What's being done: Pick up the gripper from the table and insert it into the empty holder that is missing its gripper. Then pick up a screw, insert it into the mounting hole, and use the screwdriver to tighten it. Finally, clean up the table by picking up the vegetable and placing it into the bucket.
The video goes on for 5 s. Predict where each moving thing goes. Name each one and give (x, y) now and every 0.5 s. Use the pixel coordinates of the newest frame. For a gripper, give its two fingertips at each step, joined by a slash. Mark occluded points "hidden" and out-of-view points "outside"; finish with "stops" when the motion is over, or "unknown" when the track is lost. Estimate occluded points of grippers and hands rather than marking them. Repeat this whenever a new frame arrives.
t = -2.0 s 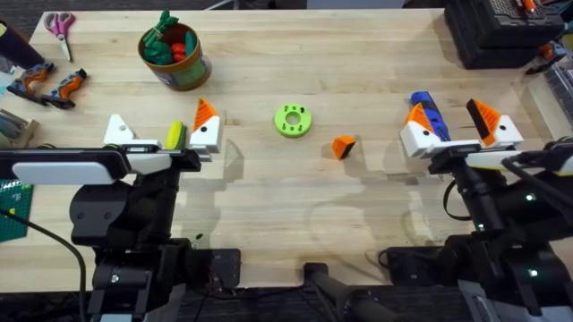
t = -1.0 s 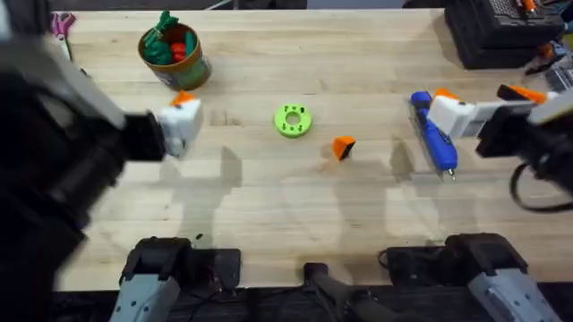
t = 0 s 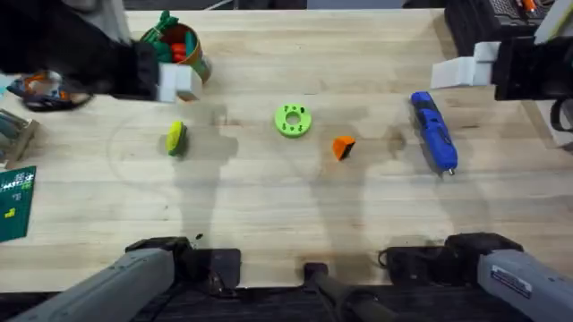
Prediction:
robot's left gripper: (129, 91)/(185, 93) (157, 136)/(198, 130) (180, 136)/(199, 133) (164, 138)/(199, 132) (173, 87)/(211, 77) (201, 97)/(231, 74) (206, 82)/(240, 77) (210, 112)/(248, 121) (227, 112)/(266, 136) (251, 117)/(286, 158) (257, 128)/(289, 165)

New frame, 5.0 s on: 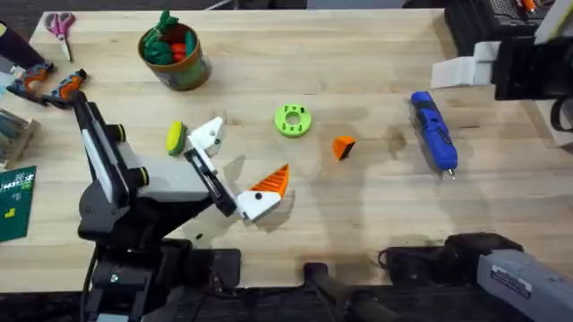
orange gripper fingertip: (343, 147) (343, 147) (343, 147) (343, 147) (343, 147) (343, 147) (343, 147) (343, 147) (335, 142) (308, 114) (286, 129)
robot's left gripper: (257, 128)/(289, 165) (257, 128)/(289, 165) (258, 128)/(289, 165) (260, 130)/(290, 168) (260, 130)/(290, 168) (260, 130)/(290, 168) (260, 130)/(290, 168) (260, 130)/(290, 168) (260, 130)/(290, 168) (262, 132)/(291, 171) (266, 135)/(294, 178)
robot's right gripper: (440, 80)/(496, 78) (440, 79)/(496, 78) (440, 79)/(496, 78) (386, 100)/(430, 94) (344, 144)/(383, 124) (329, 154)/(364, 134) (326, 154)/(360, 135) (336, 152)/(354, 141) (342, 146)/(342, 146) (326, 102)/(326, 102) (306, 125)/(306, 125)

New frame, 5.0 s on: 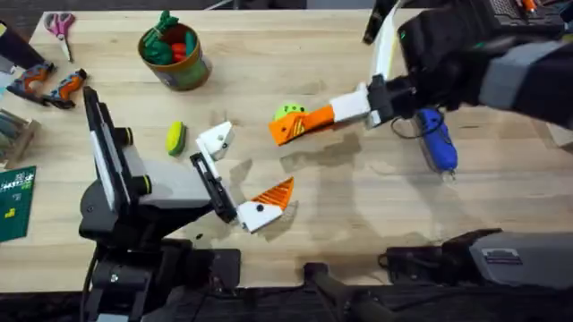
orange gripper fingertip: (286, 129) (270, 136) (253, 143) (247, 142) (238, 141) (234, 139) (230, 137) (226, 135) (225, 134) (228, 135) (232, 135)
robot's left gripper: (266, 135)/(294, 178) (267, 136)/(294, 179) (267, 136)/(294, 179) (267, 136)/(294, 179) (264, 133)/(293, 176) (264, 134)/(293, 176) (263, 134)/(292, 173) (258, 130)/(289, 167) (256, 129)/(287, 164) (257, 129)/(288, 166) (263, 132)/(292, 173)
robot's right gripper: (306, 125)/(306, 125) (277, 142)/(277, 142) (272, 137)/(272, 137) (266, 136)/(266, 136) (253, 132)/(253, 132) (253, 136)/(253, 136) (241, 133)/(241, 133) (233, 131)/(233, 131) (230, 129)/(230, 129) (224, 128)/(230, 135) (240, 103)/(251, 124)

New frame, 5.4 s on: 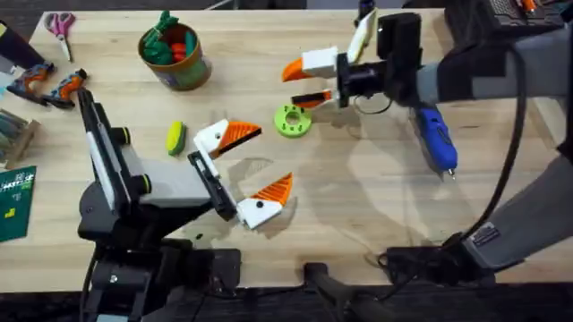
robot's right gripper: (284, 78)/(294, 99) (307, 82)/(328, 94) (318, 120)/(353, 104) (289, 111)/(321, 89) (284, 120)/(312, 100) (290, 116)/(305, 104) (292, 119)/(305, 110) (291, 117)/(305, 107) (290, 113)/(304, 103) (292, 111)/(302, 104) (292, 112)/(300, 106)

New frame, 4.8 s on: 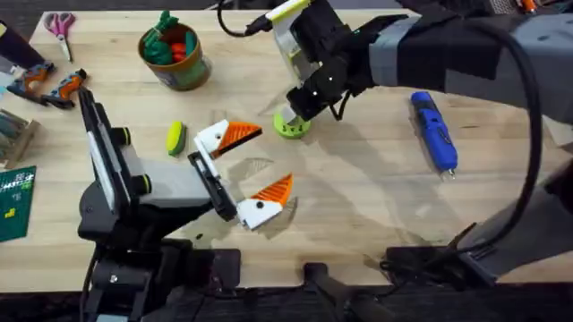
robot's right gripper: (291, 112)/(300, 106) (292, 112)/(300, 106) (292, 113)/(300, 107) (295, 110)/(297, 109) (297, 109)/(297, 109) (298, 95)/(298, 95) (303, 62)/(303, 62) (235, 81)/(235, 81) (199, 115)/(199, 115) (210, 117)/(210, 117) (206, 123)/(206, 123)

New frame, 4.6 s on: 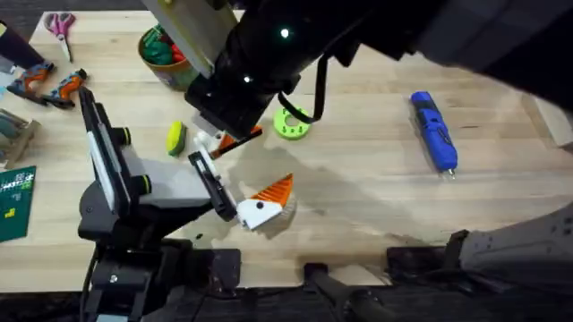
robot's right gripper: (211, 116)/(211, 116) (206, 124)/(206, 124) (208, 126)/(208, 126) stops

